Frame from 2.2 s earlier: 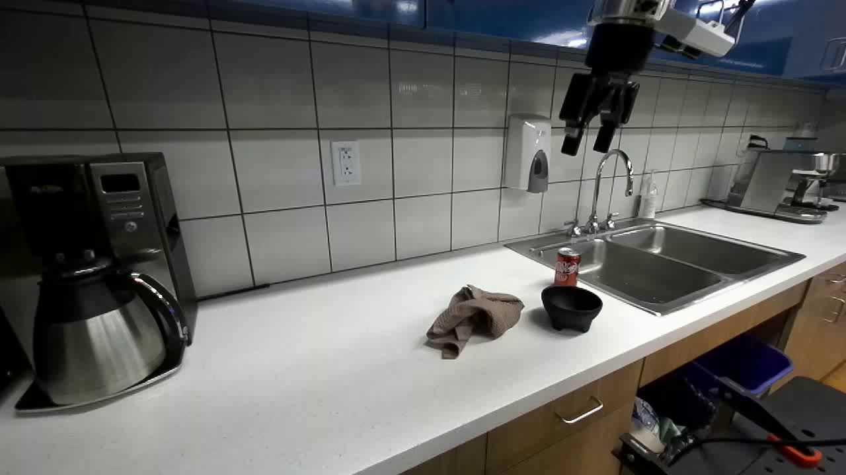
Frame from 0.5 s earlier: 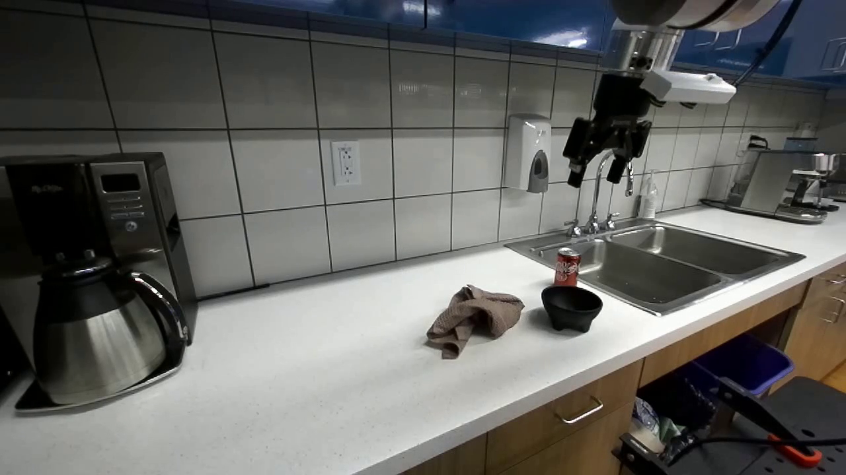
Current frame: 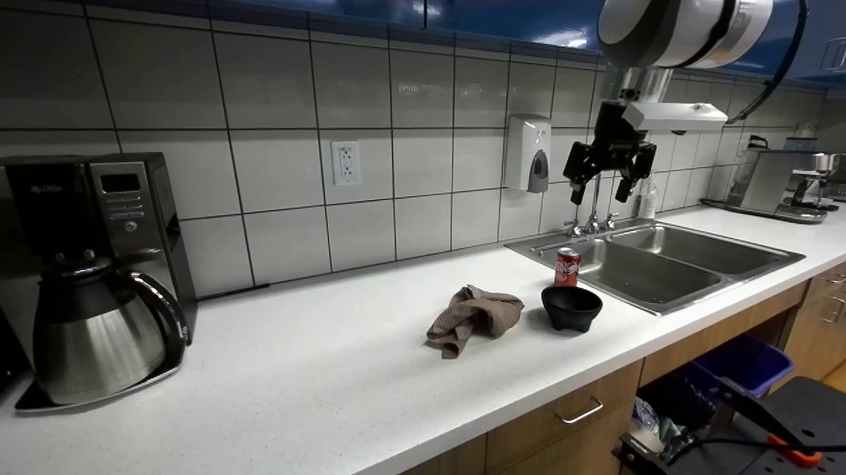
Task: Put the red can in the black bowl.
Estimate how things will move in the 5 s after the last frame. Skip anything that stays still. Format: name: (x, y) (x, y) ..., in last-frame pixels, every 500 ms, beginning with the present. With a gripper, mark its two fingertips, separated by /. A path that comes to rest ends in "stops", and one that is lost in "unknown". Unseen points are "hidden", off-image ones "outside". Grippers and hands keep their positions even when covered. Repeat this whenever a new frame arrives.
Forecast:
gripper: (618, 200)/(578, 204) (618, 212)/(575, 215) (613, 223)/(571, 225) (606, 233)/(566, 235) (596, 243)/(557, 244) (591, 251)/(554, 251) (590, 260)/(554, 260) (589, 267)/(553, 267) (585, 272)/(558, 271) (583, 271)/(559, 271) (584, 263)/(560, 263)

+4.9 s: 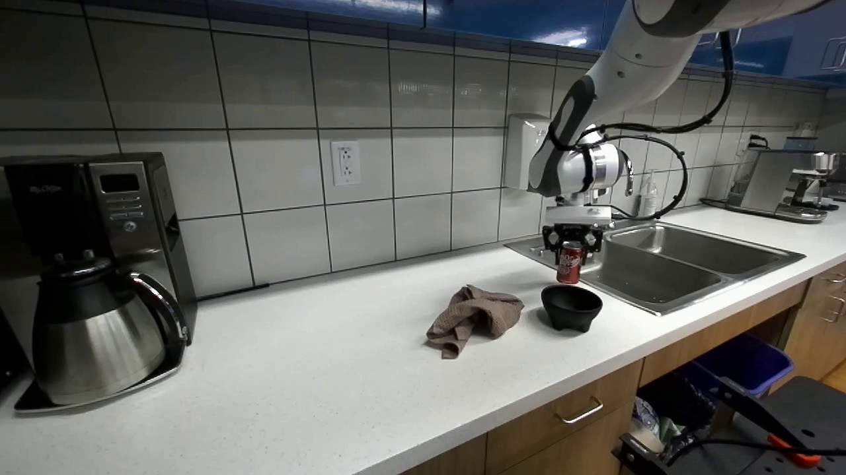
red soda can: (570, 263) (573, 249) (570, 243) (569, 243) (575, 254) (581, 265) (584, 273) (586, 282) (586, 289) (587, 296) (583, 298)
gripper: (584, 265)/(560, 264) (586, 251)/(562, 251) (584, 243)/(558, 242) (582, 245)/(555, 244) (588, 257)/(561, 256) (598, 268)/(570, 267) (600, 273)/(573, 272) (598, 282)/(571, 283) (598, 294)/(571, 295) (598, 301)/(571, 301) (604, 296)/(565, 296)

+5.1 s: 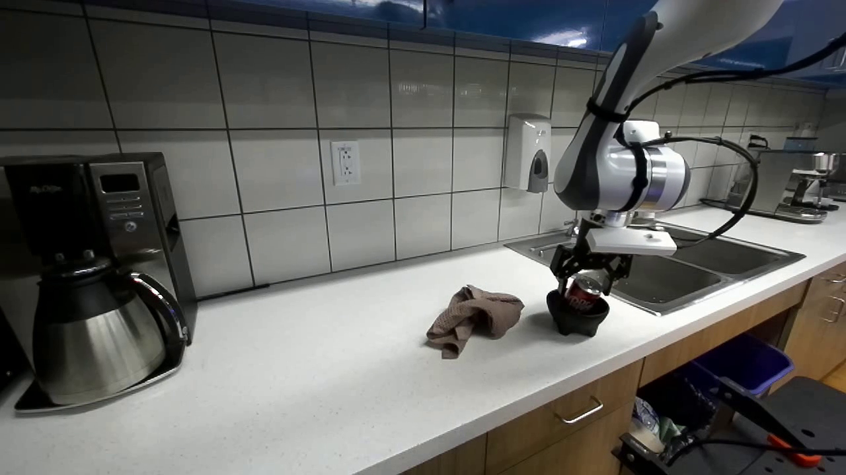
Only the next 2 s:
gripper: (603, 293)/(563, 294) (598, 266)/(559, 267) (600, 247)/(563, 249) (620, 229)/(584, 230) (641, 206)/(608, 208)

